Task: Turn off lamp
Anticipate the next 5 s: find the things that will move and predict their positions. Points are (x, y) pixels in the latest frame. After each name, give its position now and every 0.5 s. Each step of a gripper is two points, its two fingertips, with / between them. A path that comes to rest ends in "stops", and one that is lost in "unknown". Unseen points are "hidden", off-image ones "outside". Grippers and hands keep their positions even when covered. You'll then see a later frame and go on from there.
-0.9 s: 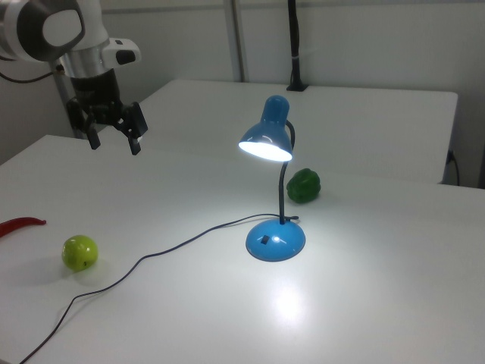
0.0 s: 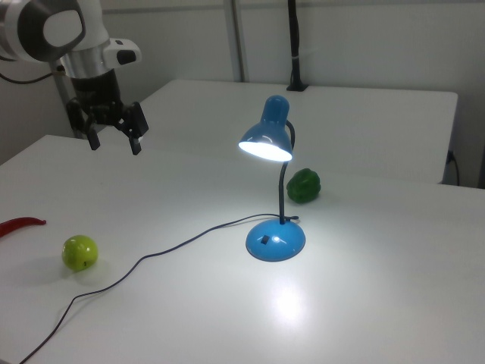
gripper: (137, 152)/(100, 149) (133, 156)/(106, 154) (120, 161)/(116, 161) (118, 170)/(117, 170) (146, 206)/(145, 206) (186, 237)/(186, 237) (214, 245)/(214, 245) (238, 244)/(238, 243) (255, 243)/(254, 242) (265, 236)/(265, 236) (266, 239)/(265, 239)

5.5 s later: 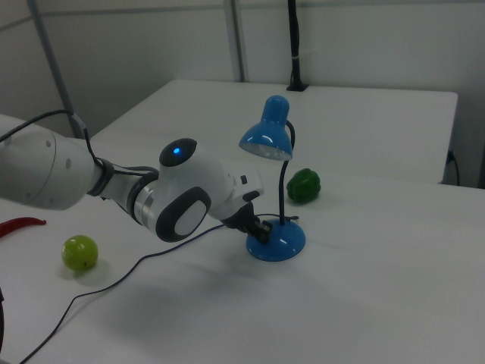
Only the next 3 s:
gripper: (265, 240)/(265, 240) (259, 251)/(258, 251) (236, 261)/(227, 259) (210, 233)/(177, 225) (164, 162)/(134, 144) (136, 145)/(112, 130) (137, 145)/(102, 138)

